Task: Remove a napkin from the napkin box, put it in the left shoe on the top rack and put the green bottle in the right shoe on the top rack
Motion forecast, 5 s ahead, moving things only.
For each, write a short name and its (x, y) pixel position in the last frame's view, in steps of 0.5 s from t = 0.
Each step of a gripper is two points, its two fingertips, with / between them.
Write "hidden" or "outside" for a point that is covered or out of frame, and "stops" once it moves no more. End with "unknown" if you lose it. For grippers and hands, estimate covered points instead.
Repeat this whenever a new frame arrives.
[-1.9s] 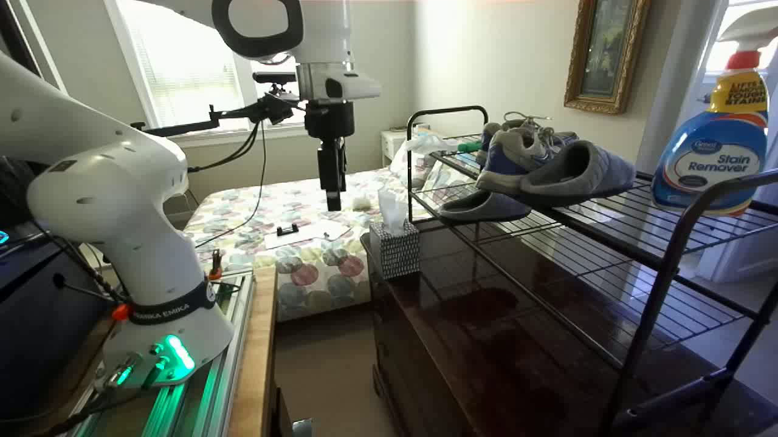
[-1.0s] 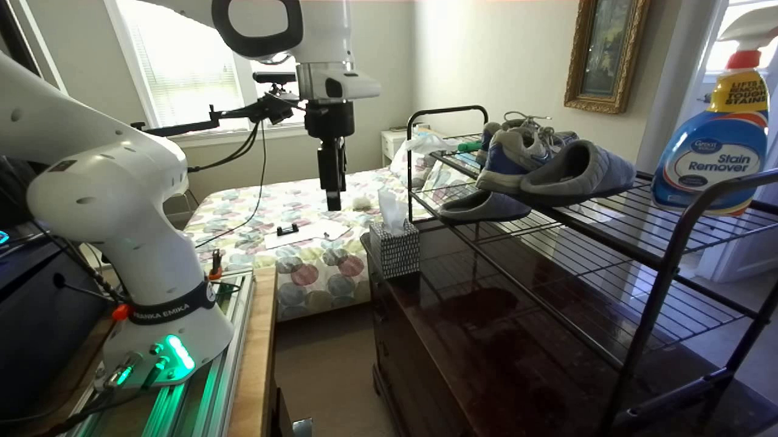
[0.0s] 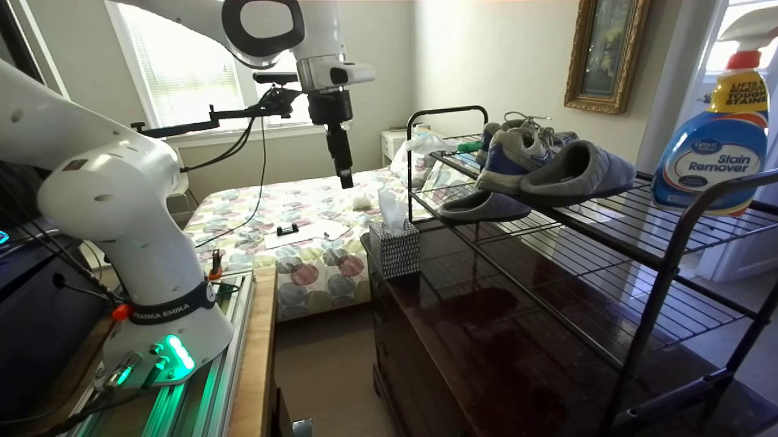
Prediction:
white napkin: (393, 211) (393, 211) (393, 211) (393, 211) (393, 211) (393, 212) (393, 212) (394, 212) (395, 199) (399, 175) (411, 135)
gripper: (349, 187)/(344, 177) (360, 166)/(346, 161) (367, 165)/(350, 161) (364, 172)/(344, 169) (375, 182)/(355, 181) (389, 191)/(369, 192) (398, 197)/(386, 197) (396, 201)/(394, 201) (395, 192)/(395, 192) (401, 144)/(401, 144) (406, 106)/(406, 106)

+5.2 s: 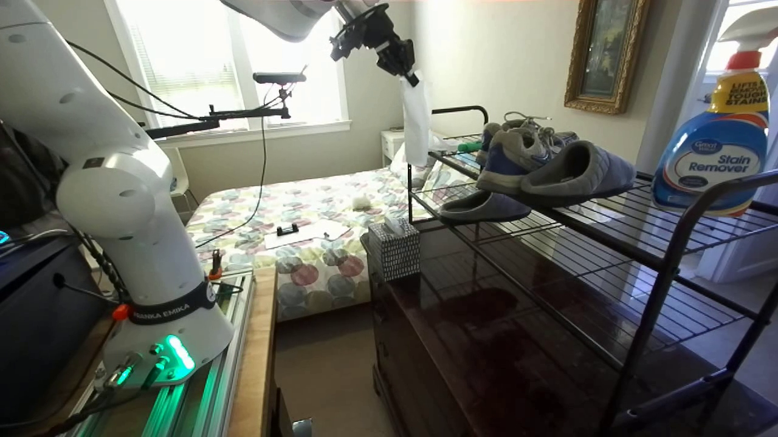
white napkin: (416, 119) (435, 95) (427, 89) (433, 84) (464, 62) (480, 63) (490, 74) (500, 84) (509, 94) (511, 100) (510, 104)
gripper: (416, 84)/(416, 84) (432, 50)/(432, 50) (430, 41)/(430, 41) (429, 42)/(429, 42) (460, 15)/(460, 15) (480, 17)/(480, 17) (491, 40)/(491, 40) (511, 52)/(511, 52) (516, 71)/(516, 71) (492, 83)/(492, 83) (485, 102)/(485, 102)

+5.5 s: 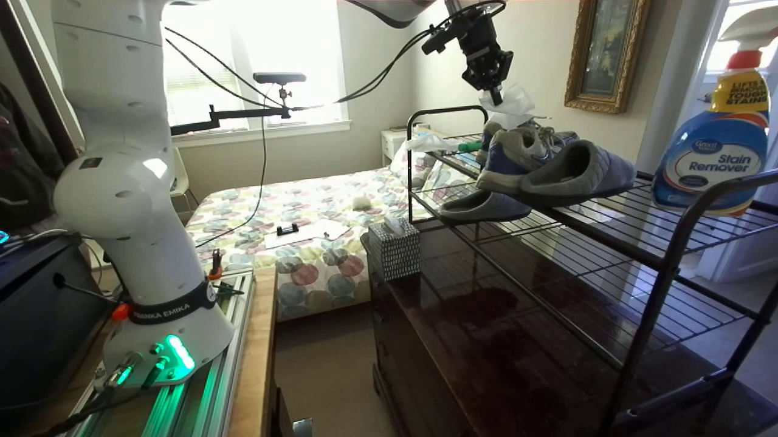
white napkin: (508, 108) (510, 121) (514, 121) (514, 117) (511, 118) (508, 119) (507, 121) (507, 123) stops
gripper: (499, 103)/(499, 104) (507, 136)/(507, 136) (510, 132)/(510, 132) (509, 118)/(509, 118) (496, 123)/(496, 123) (500, 124)/(500, 124) (492, 138)/(492, 138) (495, 138)/(495, 138) (496, 147)/(495, 147) (502, 145)/(494, 145) (502, 138)/(486, 139)

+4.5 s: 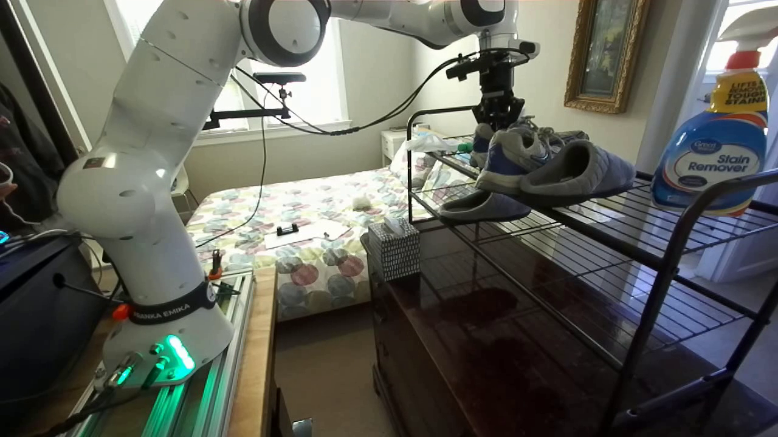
gripper: (502, 145)/(494, 146) (503, 139)/(486, 140) (495, 136)/(489, 136) (495, 132)/(485, 133) (500, 121)/(489, 122) (498, 109)/(498, 109) (493, 102)/(493, 102) (489, 134)/(489, 134) (487, 150)/(487, 150) (489, 147)/(486, 148) (500, 131)/(486, 132)

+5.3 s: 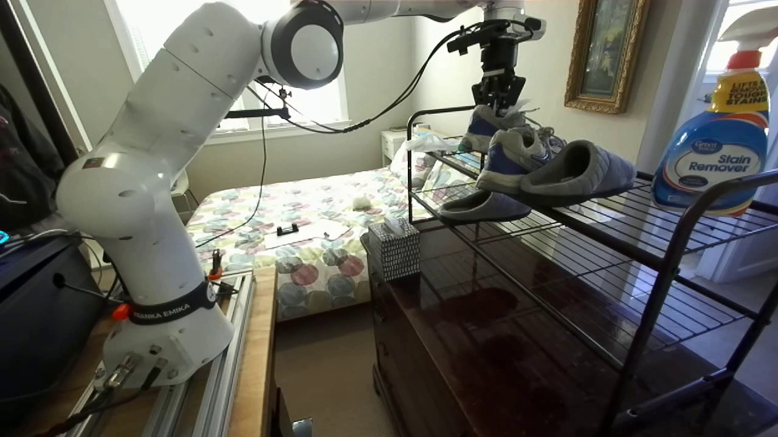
gripper: (500, 127)/(489, 128) (493, 124)/(493, 124) (501, 112)/(488, 113) (512, 89)/(482, 93) (509, 79)/(475, 83) (502, 83)/(470, 86) (468, 94)/(444, 95) (470, 115)/(450, 116) (475, 135)/(456, 137) (474, 142)/(457, 142) (467, 147)/(459, 147)

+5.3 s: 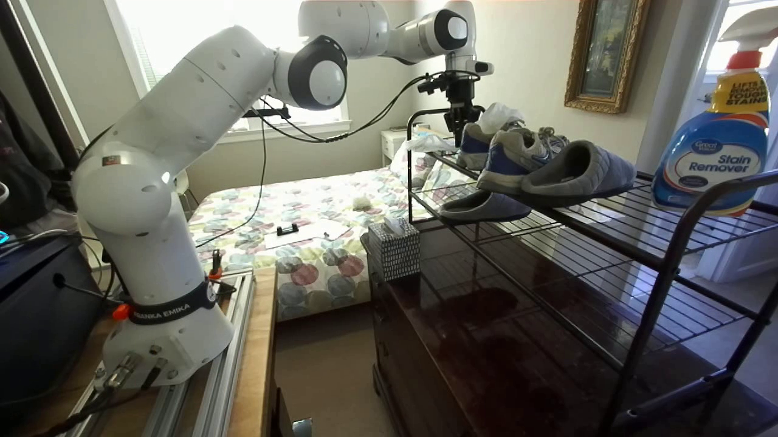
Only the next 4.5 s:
green bottle: (472, 147) (478, 123) (492, 74) (518, 58) (541, 47) (536, 59) (564, 50) (582, 38) (560, 17) (534, 25)
gripper: (465, 147)/(460, 147) (472, 123)/(467, 123) (486, 72)/(478, 77) (520, 46)/(510, 55) (551, 18)/(538, 29) (537, 42)/(525, 49) (572, 22)/(559, 31) outside/(589, 3) outside outside

